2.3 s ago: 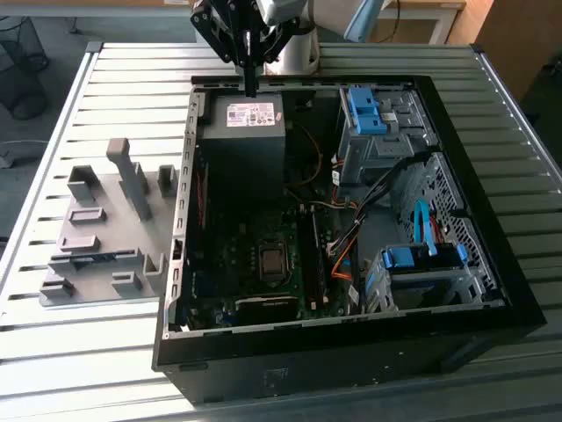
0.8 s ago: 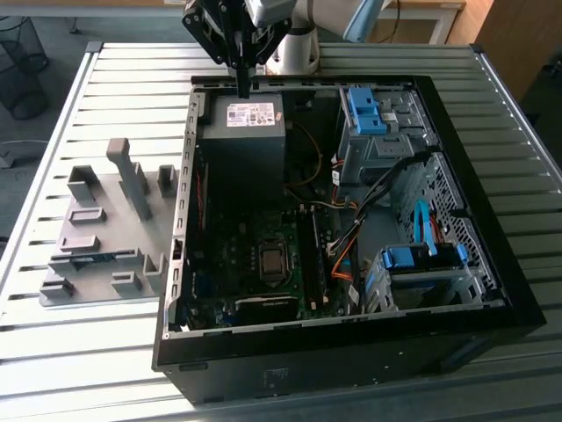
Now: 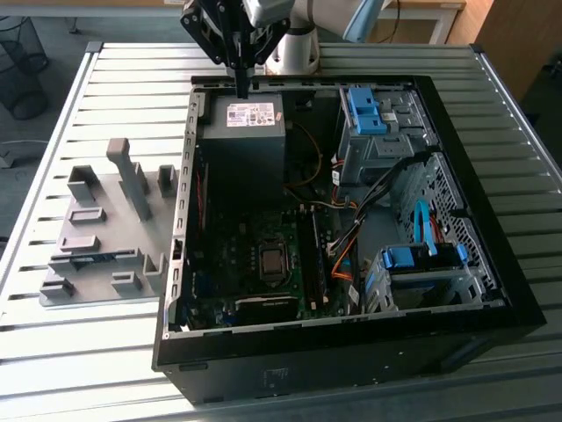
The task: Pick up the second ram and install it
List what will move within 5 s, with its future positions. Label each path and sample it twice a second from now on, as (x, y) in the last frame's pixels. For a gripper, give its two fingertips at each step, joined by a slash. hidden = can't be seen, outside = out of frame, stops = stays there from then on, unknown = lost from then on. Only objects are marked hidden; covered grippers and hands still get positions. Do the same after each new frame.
black robot gripper: (240, 97)/(245, 97) (239, 97)/(244, 97) (236, 97)/(242, 97) (234, 97)/(239, 97) (232, 98)/(237, 98) (229, 98)/(235, 98) (227, 98)/(232, 98) (224, 98)/(230, 98) (222, 98)/(227, 98) stops

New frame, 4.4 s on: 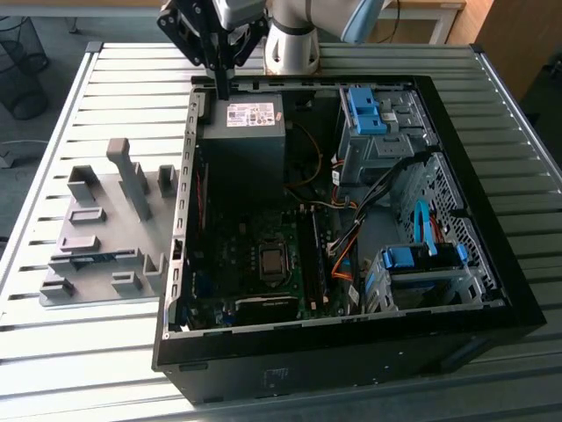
black robot gripper: (221, 98)/(227, 98) (219, 98)/(224, 98) (217, 98)/(222, 98) (214, 98)/(220, 98) (213, 98)/(218, 98) (211, 98)/(216, 98) (209, 99)/(215, 99) (207, 99)/(212, 99) (205, 99)/(210, 99) stops

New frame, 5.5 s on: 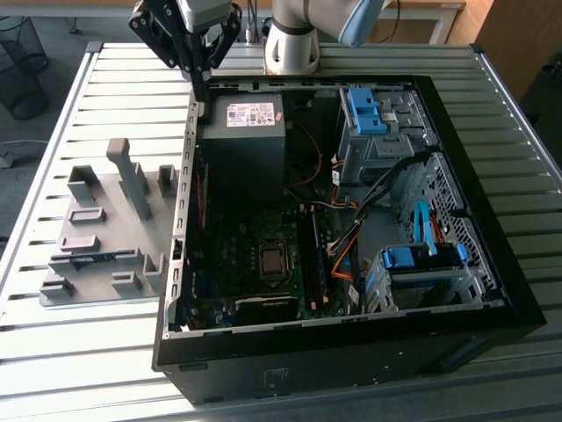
black robot gripper: (198, 99)/(204, 99) (194, 101)/(200, 101) (190, 102)/(195, 102) (186, 104)/(191, 104) (182, 105)/(187, 105) (180, 106)/(185, 106) (179, 106)/(184, 106) (178, 107)/(183, 107) (175, 107)/(180, 107) (168, 108)/(173, 108) (161, 108)/(166, 108)

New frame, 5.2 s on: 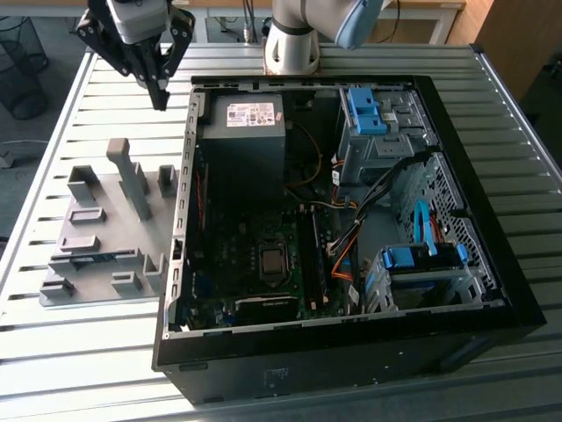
black robot gripper: (158, 108)/(163, 108) (150, 109)/(156, 109) (145, 109)/(150, 109) (141, 109)/(147, 109) (140, 109)/(145, 109) (138, 109)/(143, 109) (130, 110)/(136, 110) (121, 113)/(127, 113) (114, 120)/(120, 120) (104, 129)/(110, 129) (94, 135)/(100, 136)

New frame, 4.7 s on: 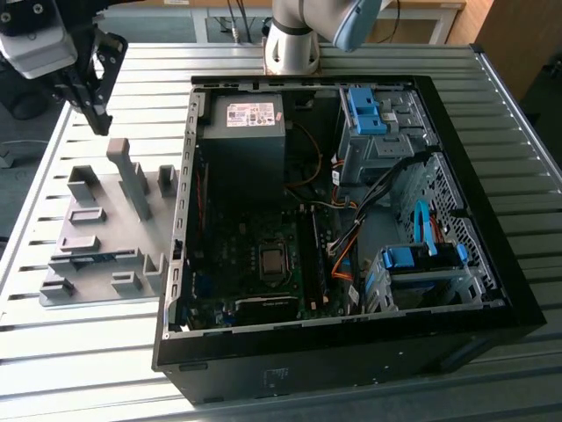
black robot gripper: (99, 132)/(105, 133) (90, 137)/(97, 138) (81, 142)/(87, 143) (68, 143)/(74, 144) (55, 144)/(61, 145) (43, 146)/(49, 146) (30, 148)/(37, 149) stops

